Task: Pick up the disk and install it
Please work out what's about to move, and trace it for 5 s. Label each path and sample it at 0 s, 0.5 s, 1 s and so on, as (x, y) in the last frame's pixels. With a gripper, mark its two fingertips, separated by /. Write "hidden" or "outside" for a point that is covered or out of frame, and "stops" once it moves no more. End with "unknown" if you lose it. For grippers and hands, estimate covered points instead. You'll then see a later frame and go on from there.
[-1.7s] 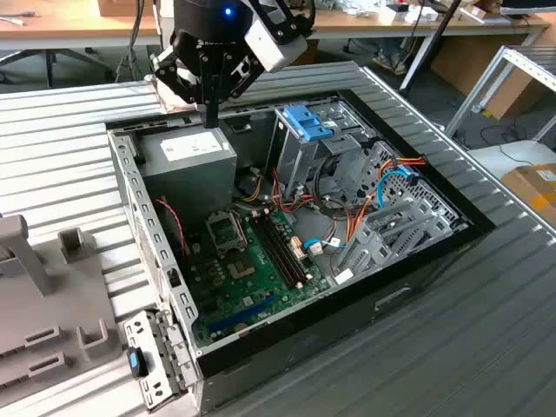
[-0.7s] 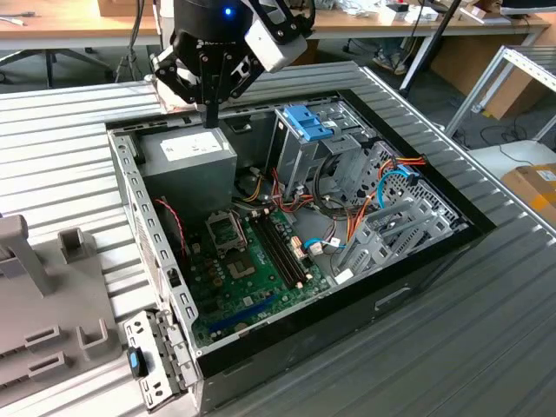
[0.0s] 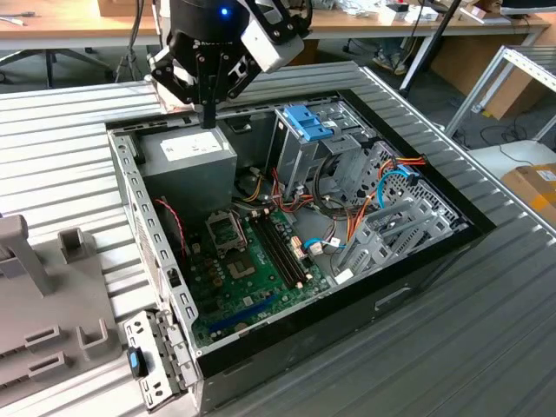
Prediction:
gripper: (206, 127)/(206, 127) (199, 129)/(198, 129) (192, 130)/(191, 130) (182, 132)/(182, 132) (172, 133)/(172, 133) (160, 136)/(159, 136) (148, 138)/(147, 138) (133, 141)/(132, 141) stops

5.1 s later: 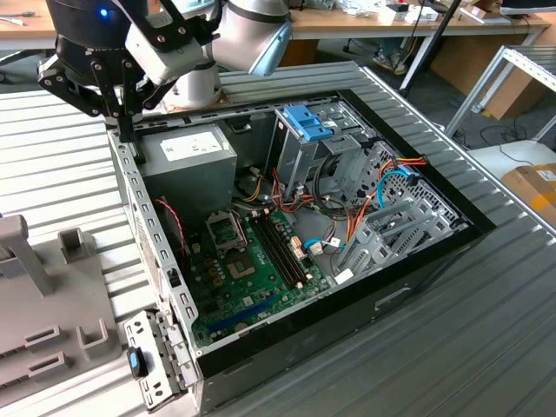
gripper: (130, 141)/(129, 141) (123, 142)/(123, 143) (118, 143)/(117, 143) (111, 145)/(111, 145) (105, 146)/(104, 146) (99, 147)/(98, 147) (96, 147)/(96, 148) (96, 148)/(95, 148) (94, 148)/(93, 148) stops

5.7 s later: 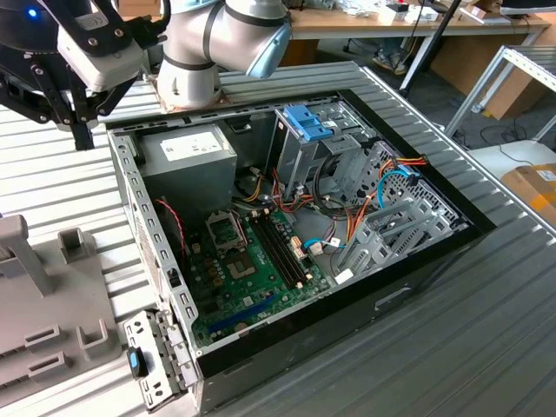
gripper: (87, 149)/(87, 149) (85, 149)/(85, 150) (83, 150)/(83, 150) (83, 150)/(82, 150) (74, 152)/(73, 152) (65, 153)/(64, 153) (60, 154)/(59, 154) (56, 155)/(55, 155) (47, 157)/(47, 157) (39, 158)/(39, 158) (39, 158)/(38, 158)

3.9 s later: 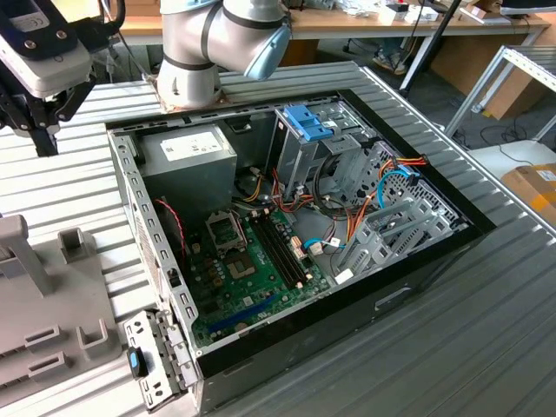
gripper: (50, 156)/(50, 156) (40, 158)/(39, 158) (39, 158)/(39, 158) (37, 158)/(37, 159) (36, 159)/(35, 159) (35, 159)/(34, 159) (35, 159)/(34, 159) (34, 159)/(33, 159) (27, 160)/(26, 160) (23, 161)/(22, 161) (21, 161)/(21, 161)

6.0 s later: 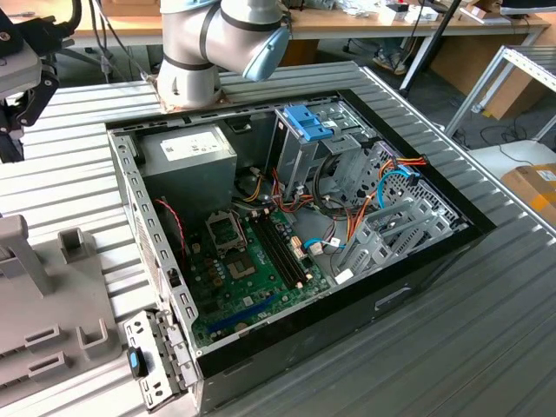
gripper: (18, 162)/(17, 162) (14, 163)/(13, 163) (5, 165)/(4, 165) outside outside outside outside outside outside outside outside

